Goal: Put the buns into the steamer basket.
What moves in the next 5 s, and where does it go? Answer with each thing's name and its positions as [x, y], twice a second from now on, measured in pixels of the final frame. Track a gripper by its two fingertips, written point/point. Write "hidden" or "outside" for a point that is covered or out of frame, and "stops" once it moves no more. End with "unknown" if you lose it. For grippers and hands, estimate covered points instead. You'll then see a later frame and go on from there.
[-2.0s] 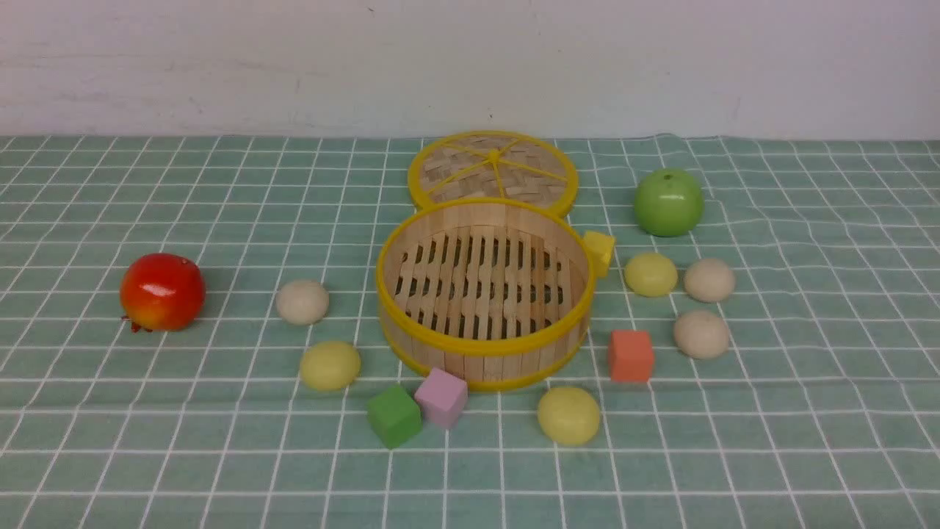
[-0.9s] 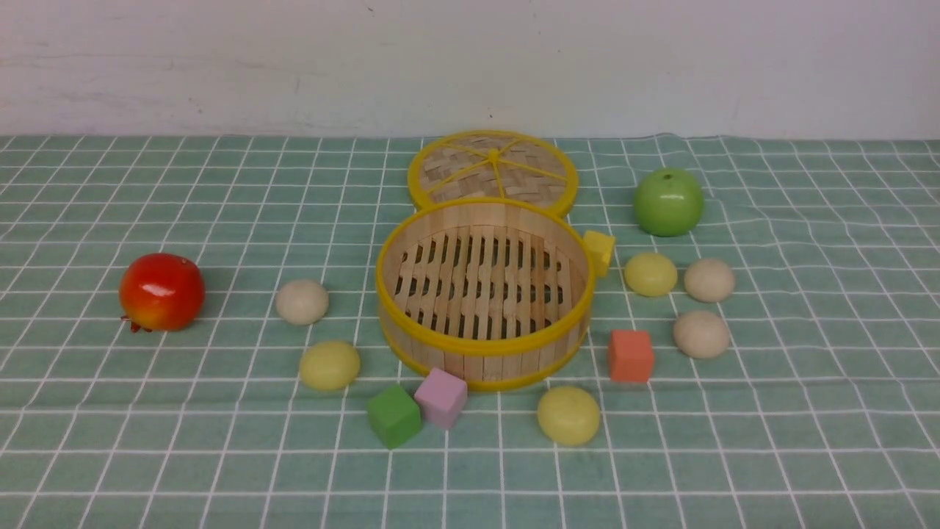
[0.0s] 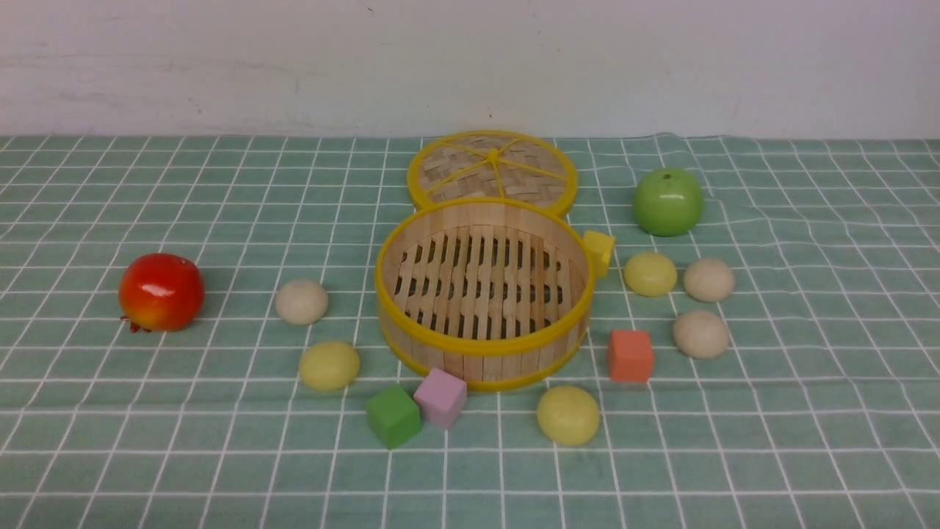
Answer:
robot's left gripper: outside outside outside/[26, 333] [140, 332]/[172, 319] [325, 272]/[353, 273] [338, 250]/[366, 252] [336, 253]/[364, 256] [337, 252]/[366, 254] [343, 244]/[371, 245] [335, 317]/[362, 320] [337, 317]/[363, 321]

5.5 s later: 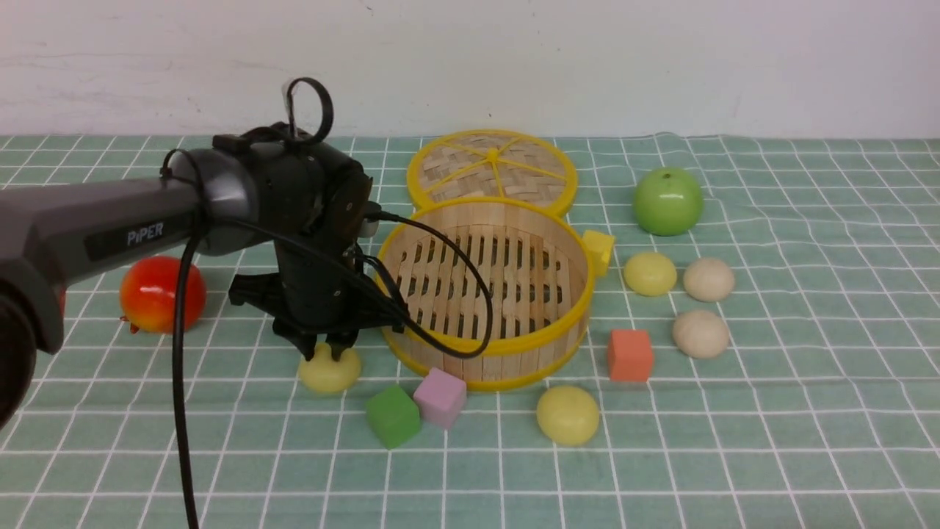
yellow bun: [329, 367] [337, 319] [395, 309] [462, 313] stops
robot's left gripper: [338, 324]/[361, 327] [346, 293]/[346, 293] [440, 219]/[440, 219] [467, 265]/[469, 265] [451, 258]/[486, 252] [377, 205]/[425, 206] [320, 257]/[371, 261] [306, 279]/[357, 283] [315, 270]/[364, 275] [268, 224]/[316, 221] [297, 237]/[339, 241]

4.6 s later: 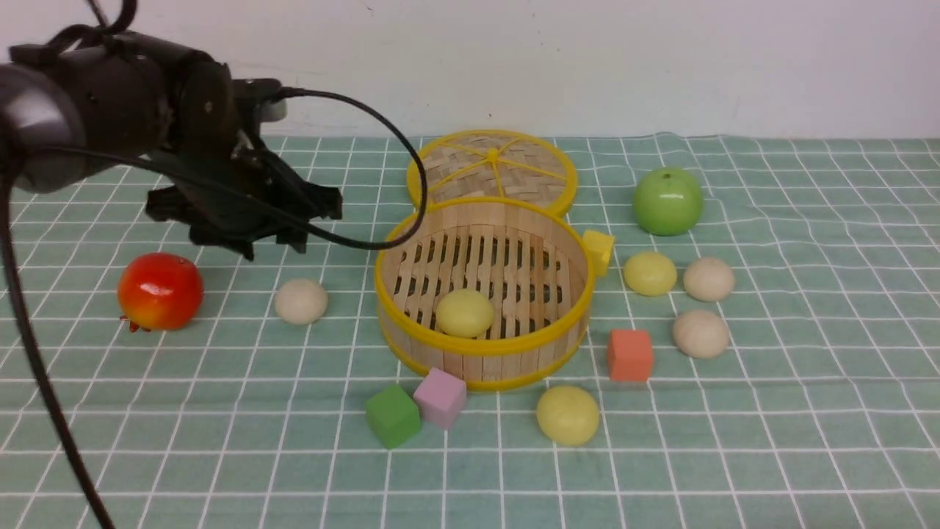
white bun: [301, 301] [301, 301] [301, 302] [301, 303] [306, 296] [393, 238] [404, 259] [415, 280] [419, 287] stops
robot's left gripper: [273, 216]/[320, 214] [298, 235]/[341, 239] [304, 249]/[337, 254] [309, 261]/[336, 266] [320, 254]/[320, 254] [419, 187]/[419, 187] [441, 234]/[443, 234] [411, 217]/[454, 226] outside/[298, 1] outside outside

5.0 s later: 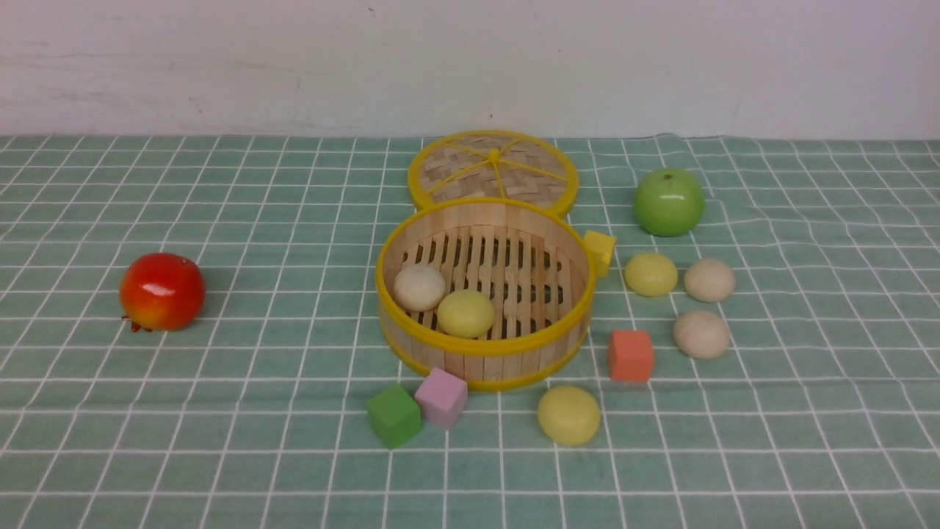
robot's right gripper: outside outside outside outside outside outside outside outside outside [699, 358]/[722, 351] [564, 386]/[590, 377]

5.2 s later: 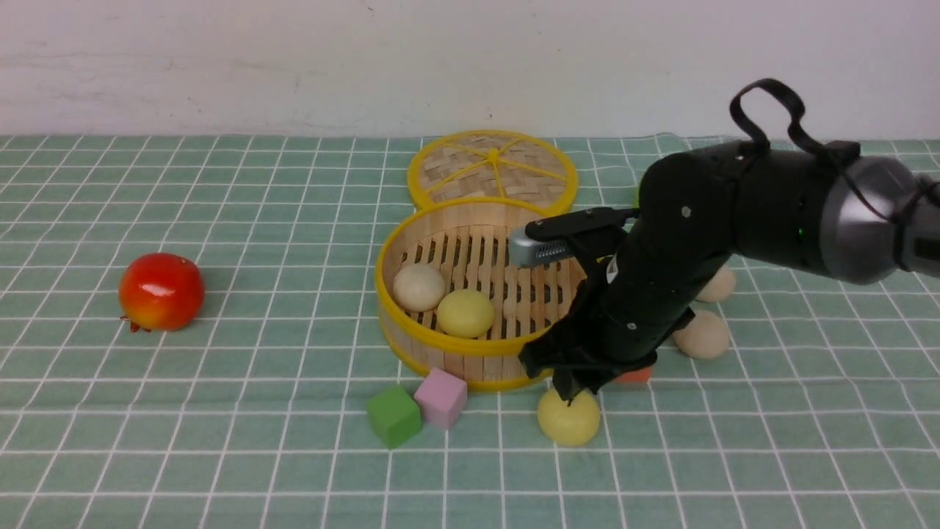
yellow bun: [568, 414] [569, 416] [573, 412] [559, 343] [519, 280] [517, 307] [524, 313] stops
white bun: [702, 334] [702, 334] [702, 334] [702, 334] [702, 334] [702, 334] [702, 334] [702, 329] [703, 320] [703, 312] [655, 299]
robot's right gripper: [553, 388]/[579, 380] [547, 408]/[572, 400] [566, 406]/[571, 404] [561, 306]/[563, 305] [511, 277]/[513, 276] [517, 294]/[527, 289] [518, 289]/[545, 280] [702, 257]/[739, 258] [692, 297]/[727, 299] [702, 315]/[705, 315] [586, 216]/[589, 216]

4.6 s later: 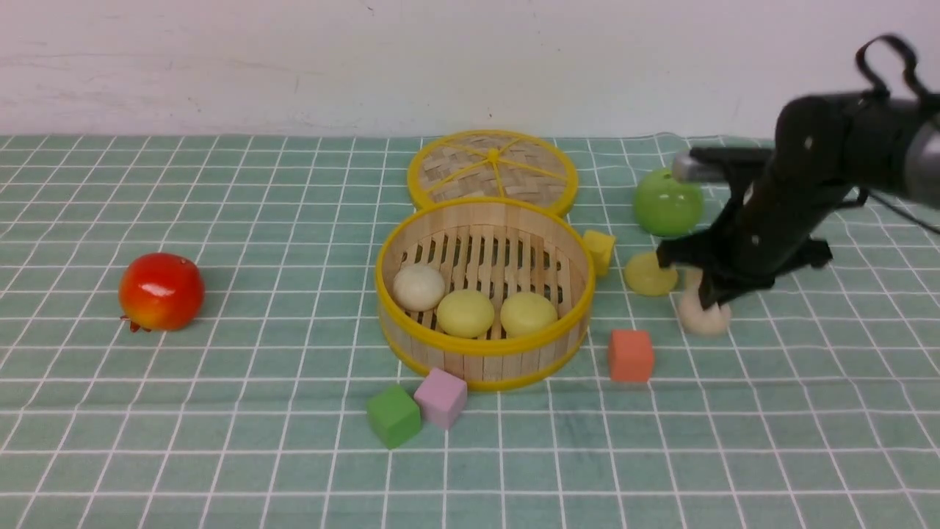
white bun: [703, 310] [643, 297] [582, 283] [557, 278] stops
white bun: [709, 279] [709, 279] [709, 279] [709, 279] [709, 279] [709, 279] [683, 261] [560, 203] [495, 267] [496, 275] [496, 281]
robot's right gripper: [702, 299]/[705, 299] [572, 230]/[574, 230] [558, 272]/[564, 271] [559, 239]/[601, 232] [694, 232]/[732, 226] [700, 265]/[725, 264] [714, 253]/[716, 253] [539, 185]/[541, 185] [498, 256]/[502, 256] [501, 216]/[539, 211] [651, 204]/[690, 201]

